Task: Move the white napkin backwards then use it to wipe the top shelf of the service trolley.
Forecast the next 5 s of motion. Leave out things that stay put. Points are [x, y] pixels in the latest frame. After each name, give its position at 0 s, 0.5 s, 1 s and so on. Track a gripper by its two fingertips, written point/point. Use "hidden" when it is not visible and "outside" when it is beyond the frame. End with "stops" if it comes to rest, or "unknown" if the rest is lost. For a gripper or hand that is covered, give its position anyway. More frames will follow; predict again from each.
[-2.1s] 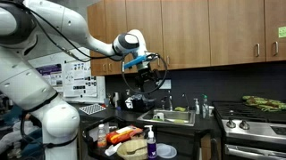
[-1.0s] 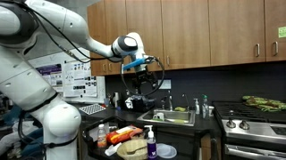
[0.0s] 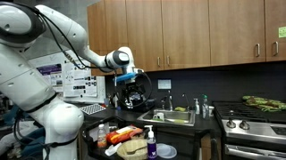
gripper: [142, 102]/[130, 104] [138, 107]/[126, 109] [135, 114]/[124, 115] [132, 119]/[122, 120] [128, 121]/[118, 121] [130, 123]/[120, 123] [131, 130]/[120, 129] [129, 139]/[118, 138] [124, 144]/[113, 142] [123, 145]/[112, 143] [123, 149]/[111, 147]

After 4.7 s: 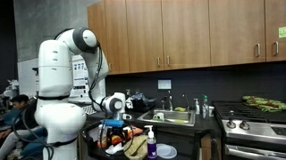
white napkin: [114, 149] [114, 149] [115, 149] [117, 146] [119, 140] [123, 132] [127, 126] [134, 121] [142, 118] [151, 117] [155, 120]
gripper: [123, 146]/[111, 144] [122, 151]/[113, 149] [120, 150]/[118, 150] [120, 147]/[120, 147] [122, 140]/[121, 140] [125, 131]/[125, 131] [130, 126]/[129, 126] [137, 120]/[136, 120] [145, 117]/[144, 117] [154, 117]/[153, 117] [159, 120]/[159, 120]

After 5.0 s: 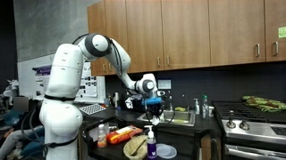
white napkin: [155, 120] [159, 125] [158, 128] [156, 131] [155, 132] [156, 133] [156, 133] [156, 134] [156, 134] [156, 135] [157, 137]
gripper: [159, 120]/[159, 120] [162, 125]/[161, 125] [162, 129]/[161, 129] [158, 132]/[157, 132] [157, 132]/[153, 132] [163, 130]/[153, 130] [164, 130]/[153, 130] [161, 133]/[154, 133] [157, 135]/[157, 135] [156, 136]/[156, 136] [157, 138]/[156, 138]

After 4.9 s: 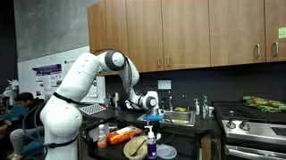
white napkin: [156, 136] [164, 138] [171, 140] [180, 143] [189, 146] [189, 150] [187, 155] hidden hidden hidden [184, 154]
gripper: [156, 138]/[156, 138] [163, 139]/[163, 139] [173, 140]/[173, 140] [185, 143]/[185, 143] [193, 148]/[193, 148] [196, 152]/[196, 152] [195, 158]/[195, 158] outside outside outside [189, 157]/[189, 157]

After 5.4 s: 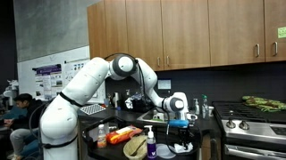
white napkin: [183, 148] [175, 143] [166, 139] [158, 136] [152, 136] [146, 136] [149, 137] [154, 137] [158, 137] [165, 139] [172, 141]
woven bowl: [137, 148] [137, 148] [137, 148] [136, 148] [133, 148] [129, 149] stops
dark fork: [139, 148] [139, 148] [139, 148] [137, 149] [133, 149] [128, 150] stops
gripper: [187, 150]/[187, 150] [177, 143]/[177, 143] [169, 140]/[169, 140] [160, 138]/[160, 137] [153, 137]/[153, 137] [144, 139]/[144, 139] [141, 139]/[141, 139] [147, 139]/[146, 138] [159, 139]/[159, 139] [171, 144]/[171, 144] [179, 146]/[179, 146]

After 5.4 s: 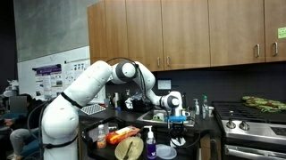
white napkin: [178, 142] [179, 139] [181, 137] [180, 136] [174, 134] [165, 132] [155, 131] [146, 130] [142, 130] [146, 131] [150, 131]
gripper: [180, 144]/[180, 144] [181, 140]/[181, 140] [185, 138]/[185, 138] [183, 138]/[183, 138] [176, 135]/[176, 135] [168, 133]/[168, 133] [157, 132]/[157, 132] [147, 131]/[147, 131] [141, 130]/[141, 130] [142, 130]/[141, 130] [152, 132]/[152, 132]

